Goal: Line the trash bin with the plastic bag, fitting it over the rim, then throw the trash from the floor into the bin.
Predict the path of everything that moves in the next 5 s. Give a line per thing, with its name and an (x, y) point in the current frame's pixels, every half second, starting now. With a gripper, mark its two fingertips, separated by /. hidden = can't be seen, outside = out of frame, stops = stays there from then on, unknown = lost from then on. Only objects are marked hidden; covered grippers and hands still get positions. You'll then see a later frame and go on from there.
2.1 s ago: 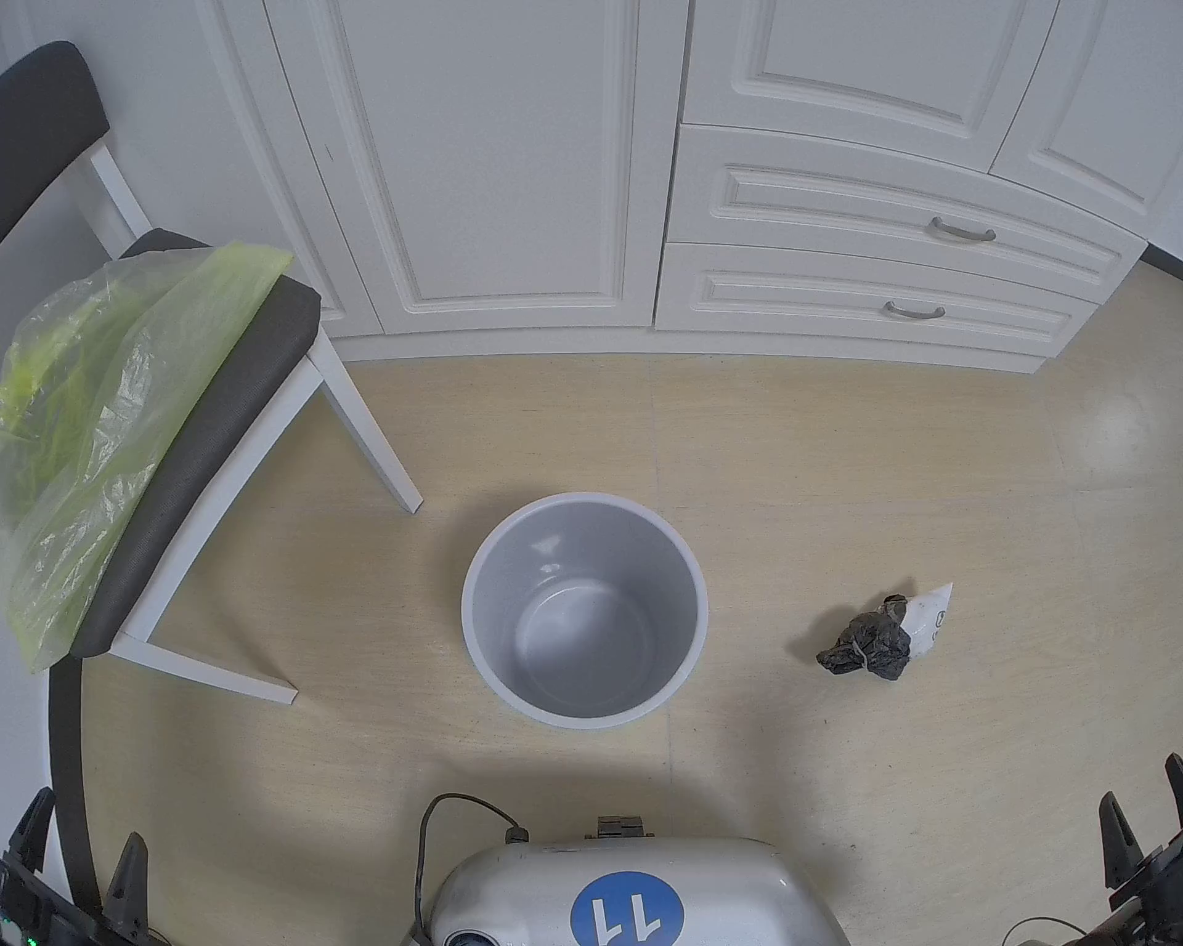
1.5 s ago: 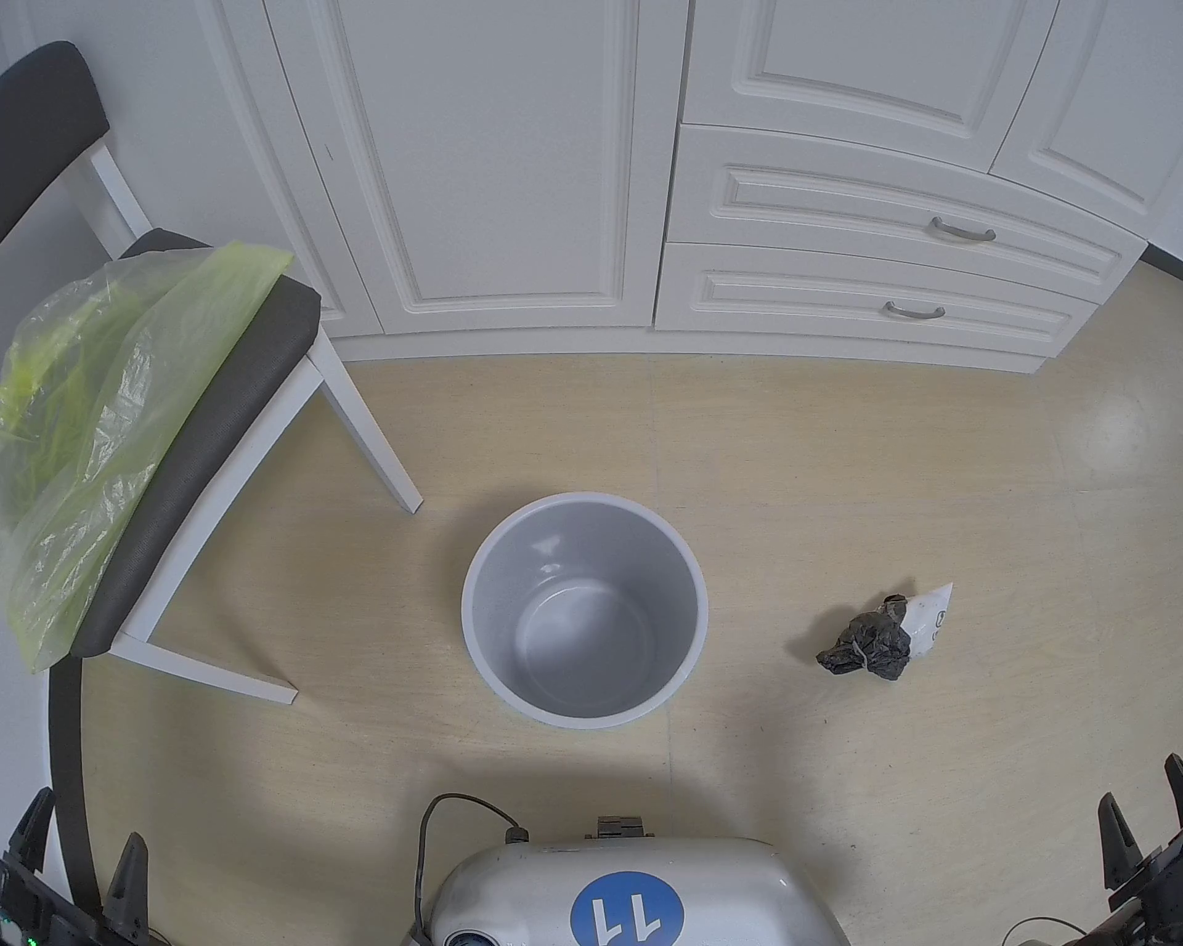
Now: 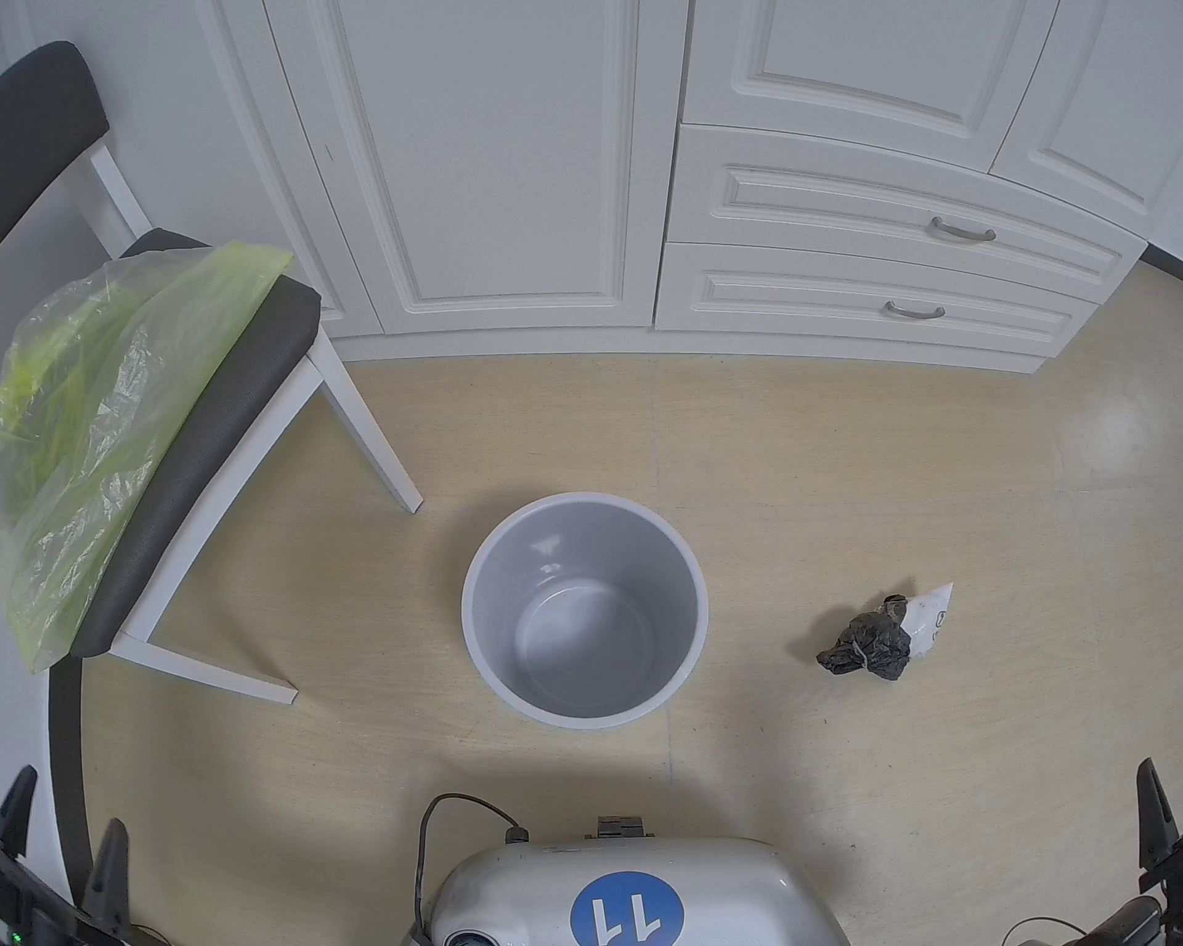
yellow plastic bag: (115, 410) (115, 410) (115, 410) (115, 410) (115, 410) (115, 410) (115, 410) (115, 406) (110, 400) (102, 396) (96, 392)
robot's left gripper: (34, 773)/(117, 824) outside outside/(20, 536) outside/(13, 619) outside/(40, 670) outside/(43, 669) outside/(49, 660) outside/(50, 623) outside/(32, 582) outside outside
robot's right gripper: (1144, 766)/outside (1159, 705)/outside (1145, 549)/outside (1120, 522)/(1179, 530) (1086, 555)/(1151, 553) (1074, 558)/(1140, 552) (1075, 557)/(1139, 548) (1068, 557)/(1131, 543) (1063, 565)/(1126, 548) stops

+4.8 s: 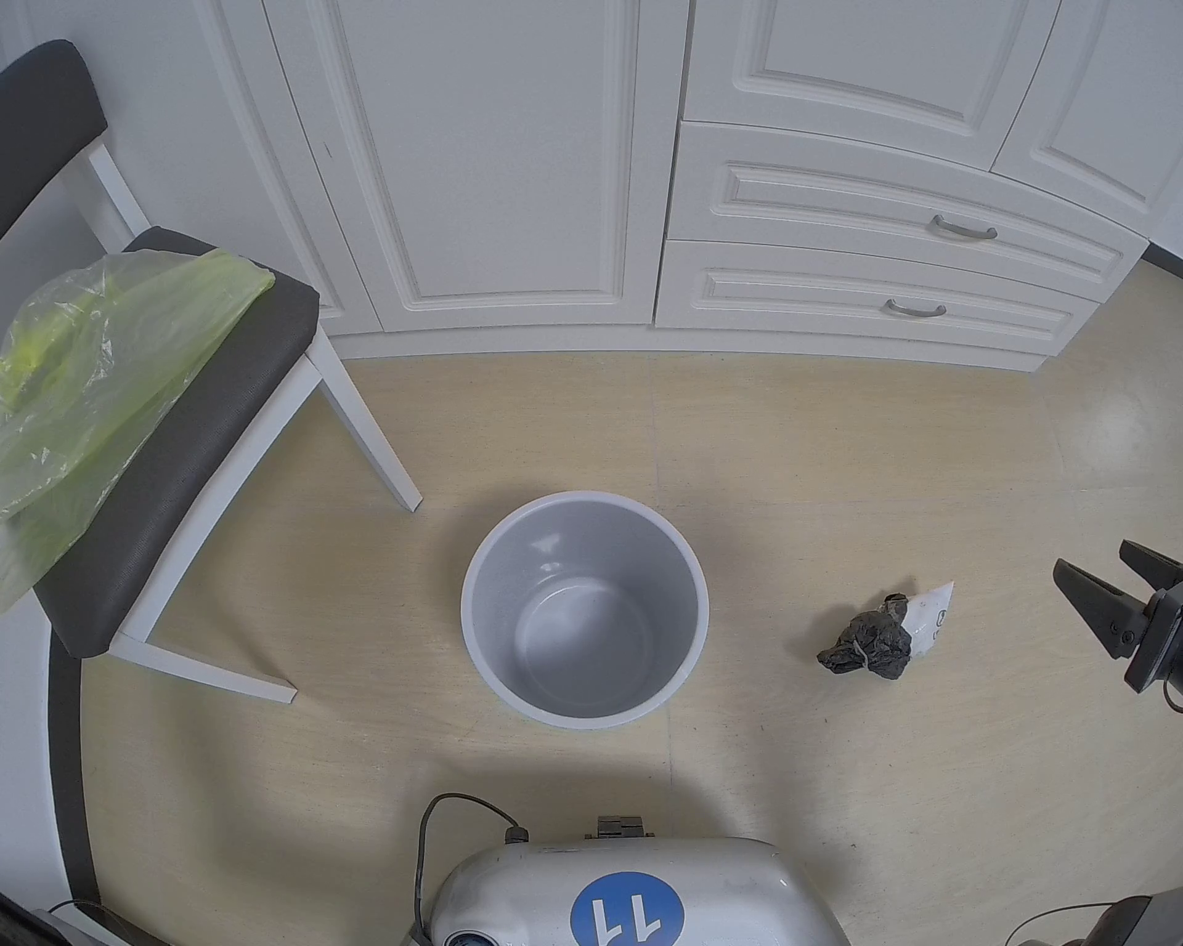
yellow plastic bag: (98, 392) (93, 394) (89, 395) (122, 411) (156, 383) (196, 358) (249, 421) (301, 429) (305, 415) (303, 410) (323, 429)
robot's left gripper: outside outside outside outside (21, 351)/(23, 348) (27, 333)/(28, 330) (99, 375)/(103, 375) (157, 323)/(163, 323) (141, 280)/(146, 278) (124, 259)/(128, 257) (119, 261)/(123, 260)
robot's right gripper: (1060, 572)/(1122, 553) (1060, 571)/(1121, 551) (1060, 570)/(1121, 551) (1087, 459)/(1138, 459) (1014, 461)/(1071, 454) (834, 470)/(928, 469) (697, 546)/(815, 524) (594, 662)/(722, 623) (534, 713)/(660, 672) (505, 667)/(624, 643) (546, 549)/(661, 553)

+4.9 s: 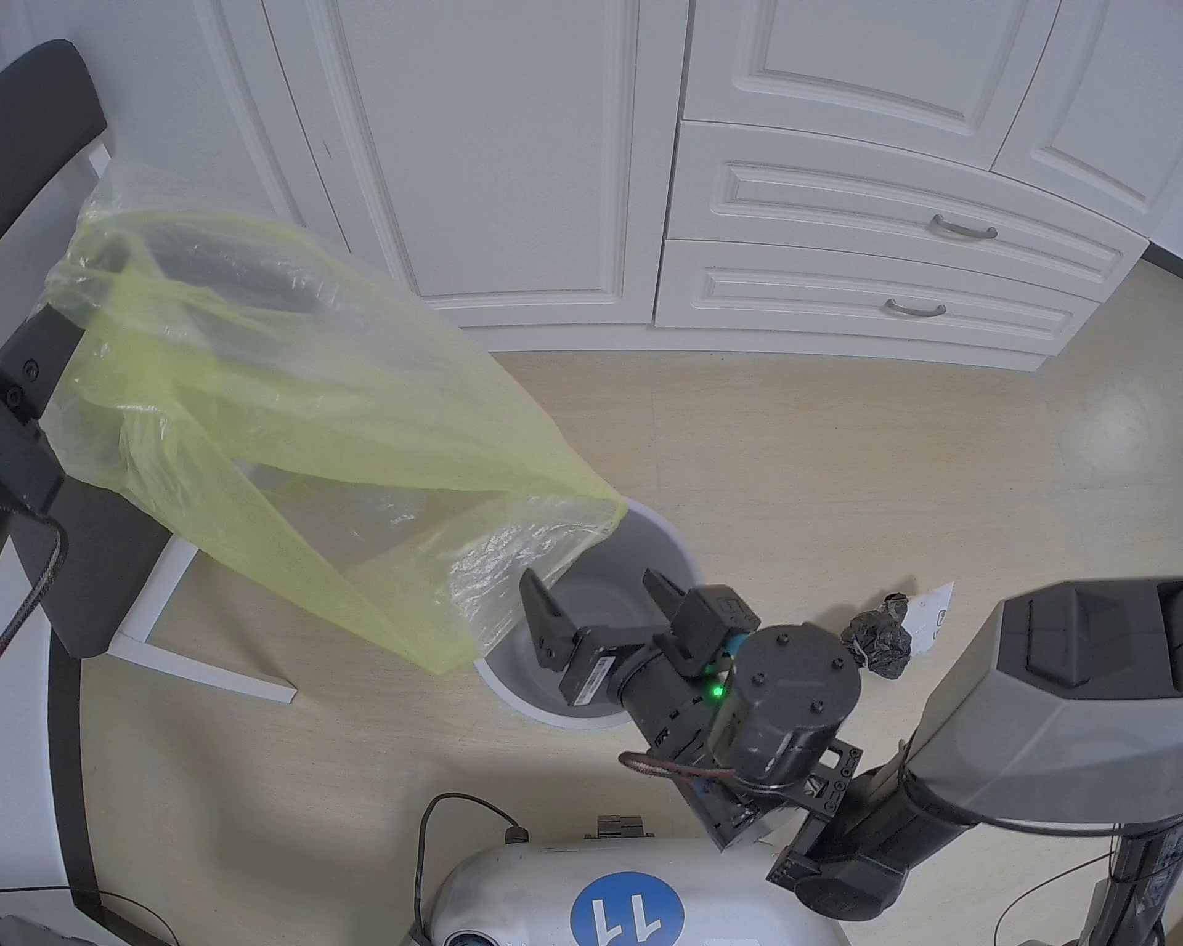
yellow plastic bag: (320, 425) (335, 448) (350, 470) (357, 472) (363, 468) (370, 471) (449, 514) (531, 509) (605, 524) (630, 568) (632, 578)
robot's left gripper: (117, 253)/(121, 251) (115, 266)/(118, 264) (127, 254)/(127, 251) (110, 234)/(109, 230) (108, 221)/(107, 216) (109, 221)/(107, 216) (222, 353)/(225, 351) (253, 518)/(259, 521) (282, 559)/(288, 562) (318, 579)/(325, 581) (322, 590)/(329, 593)
robot's right gripper: (531, 577)/(647, 576) (597, 513)/(709, 517) (585, 577)/(696, 564) (601, 625)/(708, 591) (647, 620)/(747, 577) (657, 611)/(692, 598) (741, 495)/(746, 494) (821, 437)/(826, 438) (890, 381)/(895, 383) (909, 456)/(914, 457) (906, 466)/(911, 467)

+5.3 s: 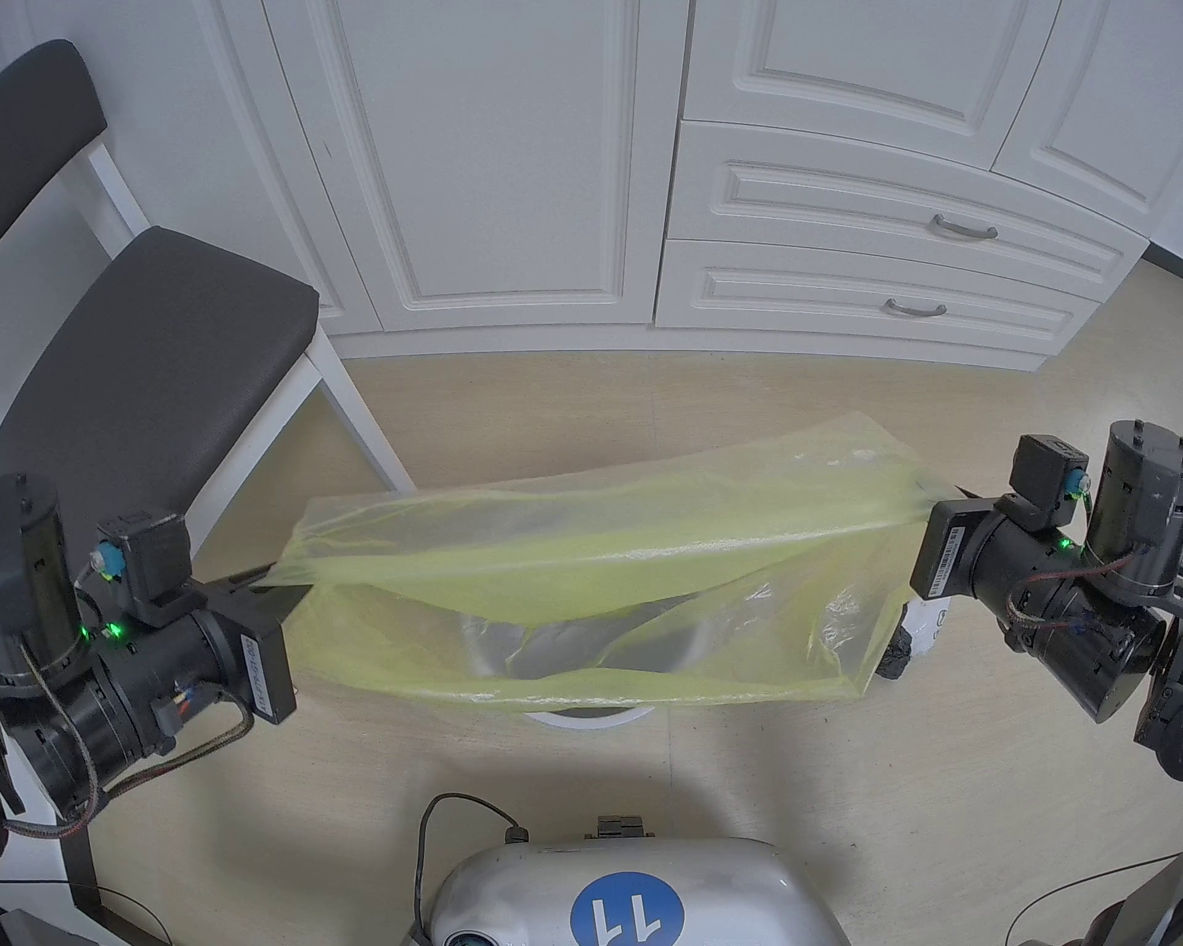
yellow plastic bag: (632, 578) (625, 562) (651, 562) (640, 632) (630, 651) (622, 600) (624, 560) (623, 567) (612, 579) (621, 574) (626, 626)
robot's left gripper: (301, 569)/(308, 571) (289, 536)/(296, 538) (362, 522)/(369, 524) (443, 608)/(450, 611) (475, 587)/(481, 587) (471, 508)/(475, 505) (462, 471)/(465, 467) (452, 499)/(455, 496) (429, 549)/(432, 547) (377, 558)/(382, 557) (380, 627)/(385, 628)
robot's right gripper: (913, 486)/(918, 486) (922, 485)/(927, 485) (882, 492)/(888, 491) (806, 557)/(812, 554) (744, 566)/(749, 564) (741, 505)/(746, 505) (761, 443)/(765, 444) (723, 492)/(728, 493) (732, 489)/(736, 490) (829, 501)/(834, 501) (842, 593)/(846, 591)

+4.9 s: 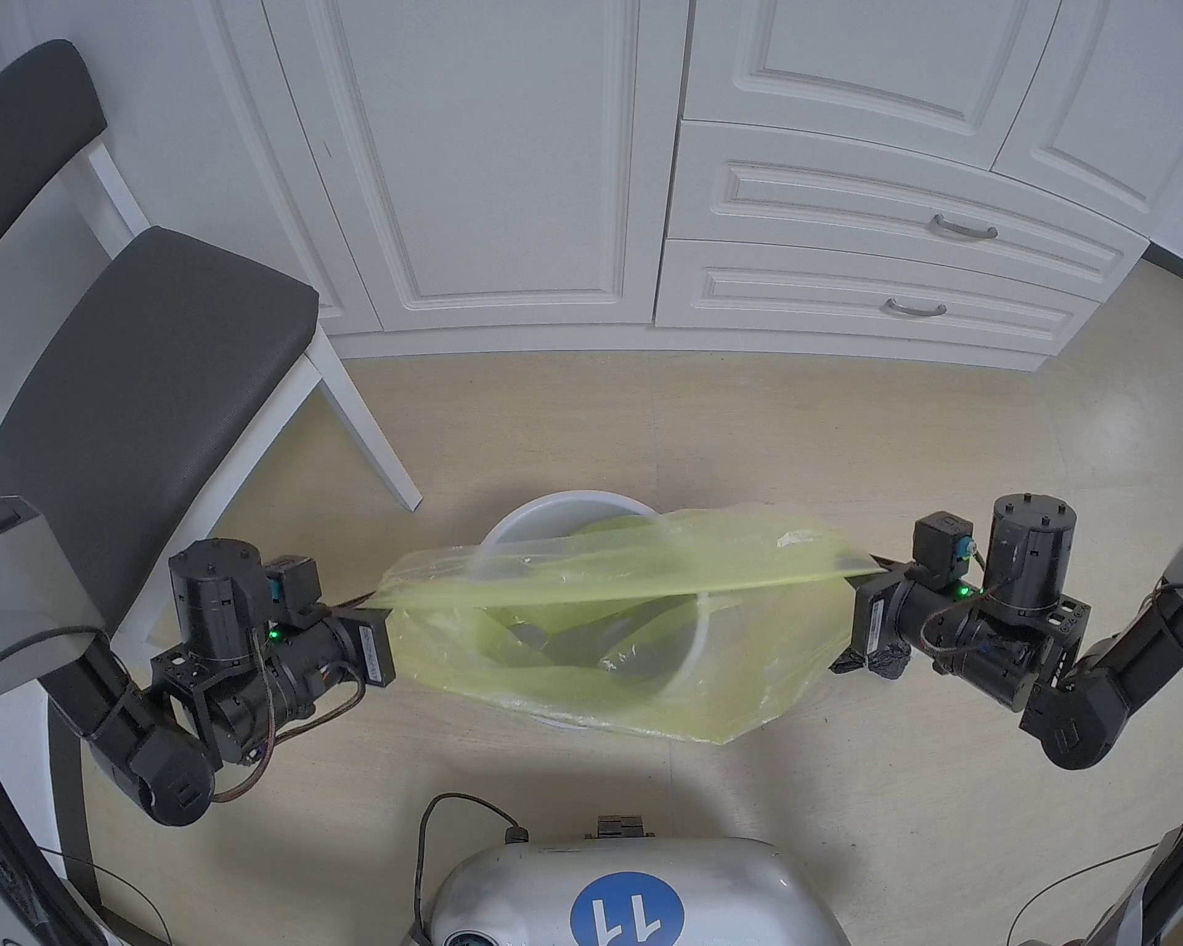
yellow plastic bag: (628, 621) (618, 645) (606, 652) (601, 652) (602, 655) (602, 658) (601, 660) (600, 661) (603, 650) (591, 608) (580, 601)
robot's left gripper: (380, 602)/(385, 603) (386, 654)/(391, 655) (389, 610)/(394, 611) (377, 595)/(381, 596) (387, 590)/(392, 591) (395, 595)/(400, 596) (392, 597)/(410, 600) (356, 589)/(443, 599) (356, 589)/(442, 598) (358, 572)/(442, 574) (363, 561)/(446, 557)
robot's right gripper: (842, 567)/(847, 565) (810, 625)/(814, 623) (792, 627)/(797, 625) (791, 705)/(851, 629) (843, 747)/(896, 663) (746, 683)/(827, 602) (587, 721)/(672, 624) (561, 705)/(639, 624) (598, 571)/(602, 567) (582, 445)/(588, 443) (547, 445)/(628, 426)

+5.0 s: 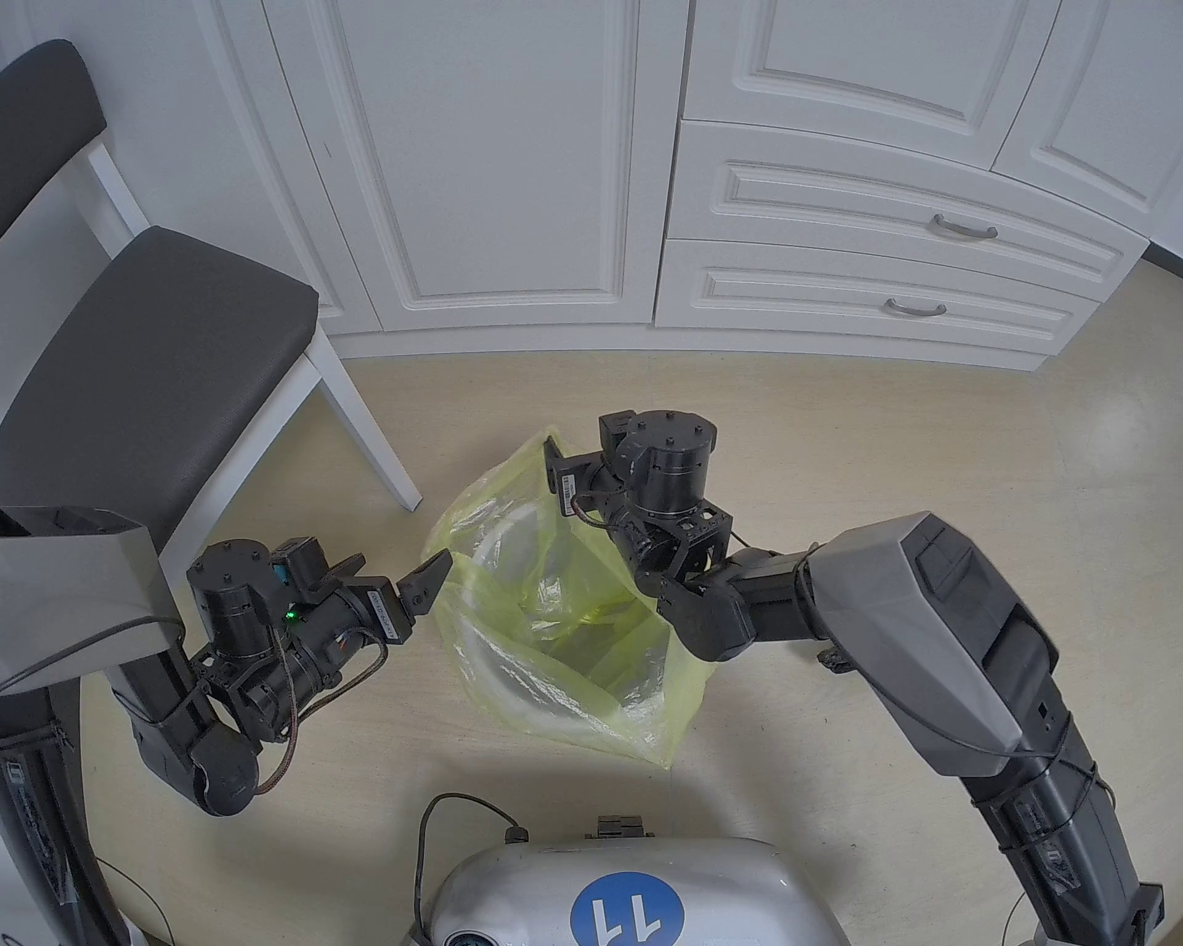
robot's left gripper: (363, 561)/(446, 557) (370, 562)/(452, 558) (382, 599)/(471, 593) (380, 574)/(465, 546) (351, 569)/(429, 537) (368, 549)/(449, 514) (389, 551)/(460, 502) (371, 531)/(432, 475) (365, 572)/(429, 523) (334, 552)/(414, 516) (337, 563)/(427, 543)
robot's right gripper: (547, 445)/(628, 426) (575, 498)/(675, 451) (649, 600)/(740, 532) (720, 600)/(810, 550) (765, 601)/(851, 567) (723, 605)/(813, 578) (722, 535)/(810, 531) (728, 517)/(811, 523) (726, 550)/(807, 553) (729, 541)/(820, 538) (672, 689)/(765, 654)

